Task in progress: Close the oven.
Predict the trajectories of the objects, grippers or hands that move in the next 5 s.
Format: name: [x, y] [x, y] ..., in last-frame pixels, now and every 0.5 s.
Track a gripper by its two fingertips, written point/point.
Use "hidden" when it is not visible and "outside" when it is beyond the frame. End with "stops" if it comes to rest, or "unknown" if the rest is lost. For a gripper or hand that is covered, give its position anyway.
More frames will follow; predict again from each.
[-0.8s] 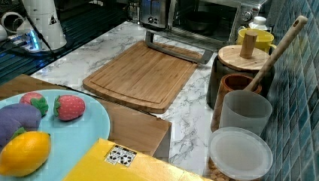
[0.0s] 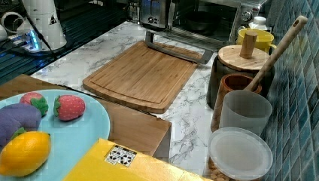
glass toaster oven door: [185, 41] [185, 41] [185, 41] [185, 41] [185, 41] [185, 41] [185, 41] [185, 41] [187, 38] [188, 34] [191, 29]
black robot gripper: outside outside [168, 23]/[173, 22] [167, 28]/[173, 27] [166, 37]/[172, 37] [165, 45]/[171, 46] [166, 48]/[172, 49] [168, 50]/[173, 51] [171, 44]/[176, 44] [174, 35]/[179, 36] [178, 25]/[183, 26]

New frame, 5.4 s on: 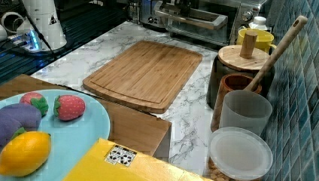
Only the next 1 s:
glass toaster oven door: [194, 26] [200, 21] [202, 20]

